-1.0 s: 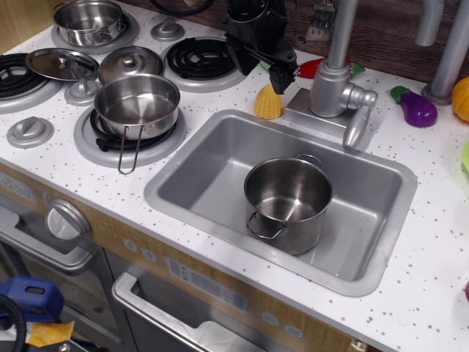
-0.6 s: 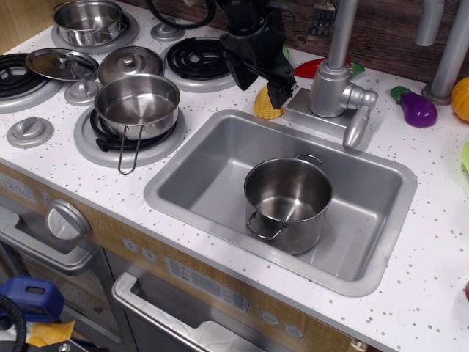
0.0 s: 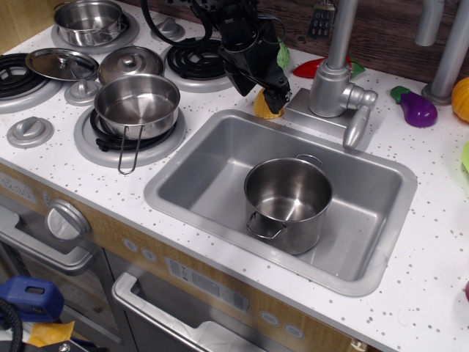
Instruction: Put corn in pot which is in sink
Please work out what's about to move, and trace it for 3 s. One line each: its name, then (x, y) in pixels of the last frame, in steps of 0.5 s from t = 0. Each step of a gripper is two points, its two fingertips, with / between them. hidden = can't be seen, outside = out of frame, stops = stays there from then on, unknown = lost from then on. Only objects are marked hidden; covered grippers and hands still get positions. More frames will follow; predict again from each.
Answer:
yellow toy corn: (269, 103) (268, 102) (264, 99) (265, 101) (282, 114) (300, 134) (286, 180)
black robot gripper: (243, 95)/(276, 114) (245, 100)/(273, 117) (248, 101)/(271, 115) (249, 103)/(274, 116) (264, 120)/(297, 129) (279, 142)/(318, 149) (282, 154)/(330, 162)

